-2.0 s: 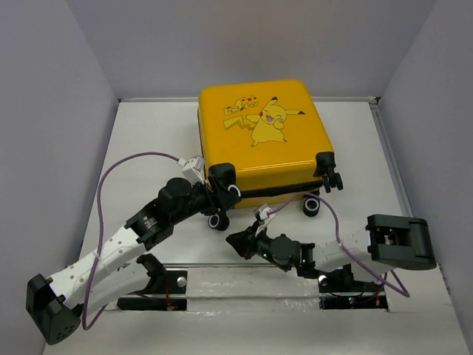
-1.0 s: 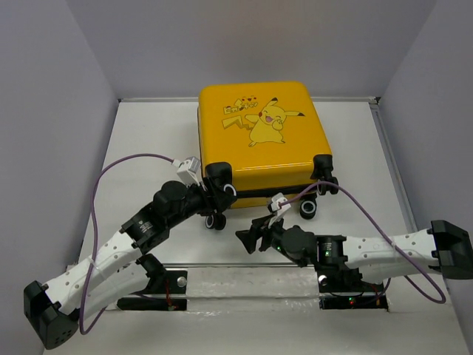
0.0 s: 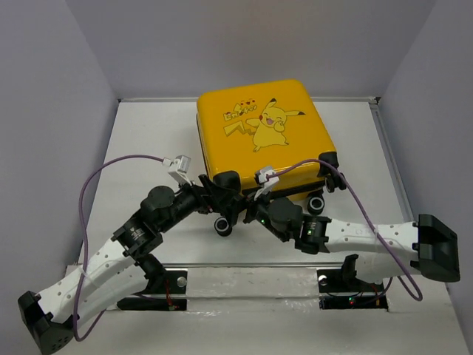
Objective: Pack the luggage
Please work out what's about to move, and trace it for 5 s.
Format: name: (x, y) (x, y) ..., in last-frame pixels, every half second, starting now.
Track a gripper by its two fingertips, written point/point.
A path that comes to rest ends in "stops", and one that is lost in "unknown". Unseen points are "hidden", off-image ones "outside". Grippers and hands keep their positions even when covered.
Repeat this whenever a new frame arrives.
robot's left gripper: (220, 191)/(237, 191) (217, 183)/(232, 184) (201, 200)/(214, 198) (215, 220)/(222, 219) (225, 207)/(231, 207) (224, 204)/(234, 205) (229, 204)/(237, 205) (234, 204)/(239, 204) (231, 203)/(242, 204) (236, 203)/(238, 203) (237, 201)/(237, 201)
robot's right gripper: (219, 202)/(241, 190) (212, 203)/(233, 192) (218, 199)/(235, 192) (223, 197)/(240, 188) (225, 197)/(242, 187) (226, 198)/(243, 188) (227, 198)/(243, 188) (227, 198)/(243, 188) (229, 197)/(245, 187) stops

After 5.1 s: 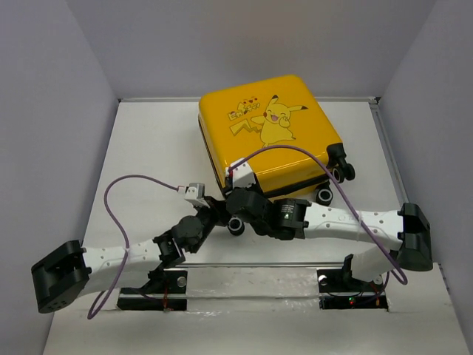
robot's left gripper: (234, 198)/(234, 198) (236, 203)/(236, 203) (235, 212)/(247, 215) (236, 209)/(248, 211) (242, 206)/(248, 207) (242, 207)/(246, 208) (244, 211)/(254, 214) (245, 213)/(255, 215) (248, 212)/(257, 215) (252, 211)/(252, 211) (243, 205)/(243, 205)
robot's right gripper: (233, 196)/(246, 189) (235, 198)/(248, 191) (233, 200)/(246, 193) (235, 199)/(248, 192) (240, 198)/(253, 193) (243, 200)/(255, 196) (244, 201)/(256, 196) (239, 199)/(252, 194) (239, 197)/(252, 192) (237, 196)/(249, 191) (236, 199)/(247, 195)

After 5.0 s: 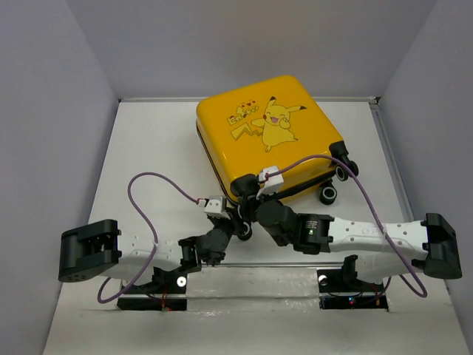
yellow Pikachu suitcase: (269, 143) (268, 147) (268, 147) (268, 147) (268, 147) (268, 146) (273, 140) (274, 138) (276, 137) stops
robot's left gripper: (243, 205)/(243, 205) (242, 211)/(246, 211) (239, 230)/(251, 233) (250, 226)/(264, 229) (256, 218)/(274, 220) (259, 210)/(274, 210) (266, 201)/(278, 201) (269, 199)/(281, 199) (272, 198)/(284, 198) stops
robot's right gripper: (236, 199)/(246, 195) (244, 206)/(257, 202) (253, 222)/(271, 213) (270, 223)/(273, 222) (271, 228)/(274, 227) (259, 222)/(265, 219) (252, 217)/(261, 212) (265, 209)/(273, 207) (259, 209)/(265, 208) (259, 208)/(266, 206) (263, 206)/(266, 205)

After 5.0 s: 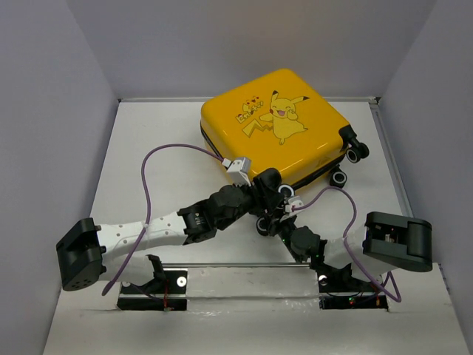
robot's left gripper: (271, 195)/(283, 196) (271, 195)/(283, 195) (271, 194)/(283, 194) (271, 193)/(282, 194) (291, 195)/(295, 196) (301, 195)/(301, 195) (274, 201)/(292, 206) (282, 209)/(300, 213) (286, 203)/(304, 206) (286, 208)/(304, 211) (287, 213)/(306, 216)
robot's right gripper: (262, 206)/(266, 205) (259, 208)/(265, 205) (262, 204)/(262, 204) (264, 209)/(270, 207) (268, 206)/(279, 204) (274, 200)/(285, 199) (281, 198)/(290, 197) (284, 205)/(294, 205) (286, 208)/(293, 209) stops

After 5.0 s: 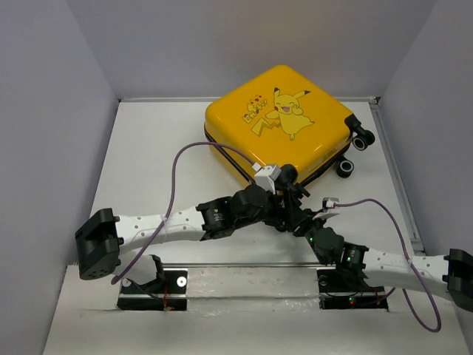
robot's left gripper: (287, 213)/(306, 216) (293, 205)/(312, 208) (293, 196)/(312, 196) (296, 193)/(314, 189) (302, 191)/(315, 187) (299, 188)/(318, 182) (306, 186)/(318, 180) (301, 187)/(313, 182) (299, 187)/(310, 183) (295, 186)/(306, 182) (292, 186)/(304, 181)
robot's right gripper: (285, 210)/(292, 210) (285, 210)/(292, 210) (284, 209)/(291, 209) (283, 208)/(290, 208) (288, 201)/(290, 201) (281, 209)/(284, 209) (283, 205)/(285, 205) (288, 202)/(295, 203) (287, 192)/(296, 192) (279, 193)/(287, 192) (280, 194)/(280, 194)

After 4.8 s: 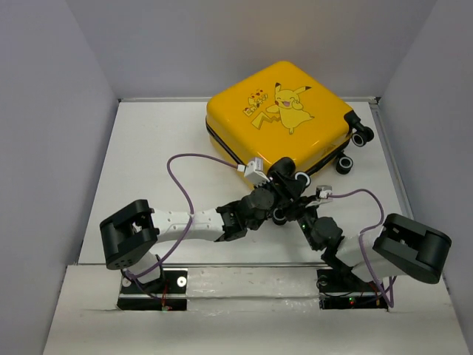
robot's left gripper: (293, 186)/(305, 182) (292, 186)/(304, 181) (294, 186)/(305, 182) (289, 191)/(300, 186) (273, 194)/(282, 190) (274, 193)/(282, 188) (270, 191)/(279, 186) (237, 195)/(244, 193) (244, 198)/(252, 199) (253, 192)/(257, 193) (254, 192)/(255, 193)
robot's right gripper: (280, 192)/(282, 192) (278, 195)/(278, 195) (264, 203)/(264, 203) (252, 225)/(265, 219) (268, 214)/(286, 212) (269, 196)/(291, 191) (268, 188)/(279, 185) (268, 191)/(280, 187) (268, 192)/(281, 188) (269, 191)/(282, 187) (272, 191)/(284, 187)

